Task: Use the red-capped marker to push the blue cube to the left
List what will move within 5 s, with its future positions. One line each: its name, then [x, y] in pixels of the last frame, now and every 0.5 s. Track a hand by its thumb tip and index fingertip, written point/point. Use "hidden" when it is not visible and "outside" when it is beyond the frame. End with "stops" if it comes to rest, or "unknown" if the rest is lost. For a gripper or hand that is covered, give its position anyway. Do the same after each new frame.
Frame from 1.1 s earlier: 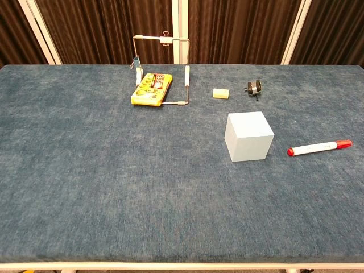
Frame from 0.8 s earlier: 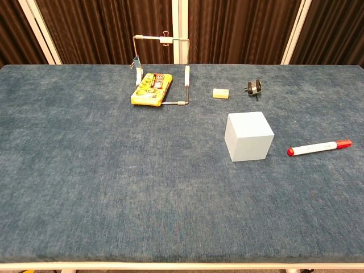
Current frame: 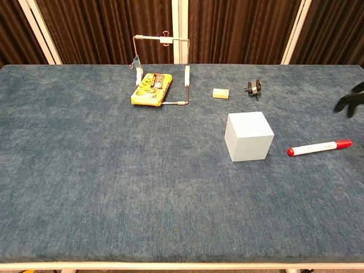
light blue cube: [249, 136] [249, 136] [249, 136] [249, 136] [243, 137] [213, 142] [166, 151] [165, 151] [120, 164] [96, 167] [96, 167]
red-capped white marker: [320, 148] [320, 148] [320, 148] [325, 140] [311, 132] [265, 132] [218, 135] [222, 139] [179, 157] [157, 155] [224, 149]
five-fingered robot hand: [363, 139]/[349, 116] [329, 153]/[313, 133] [323, 156]/[313, 142] [329, 146]/[324, 135] [312, 138]/[309, 127] [262, 138]/[259, 127] [218, 141]/[213, 130] [222, 146]/[217, 135] [182, 163]/[177, 152] [160, 162]/[155, 150] [228, 152]/[214, 138]

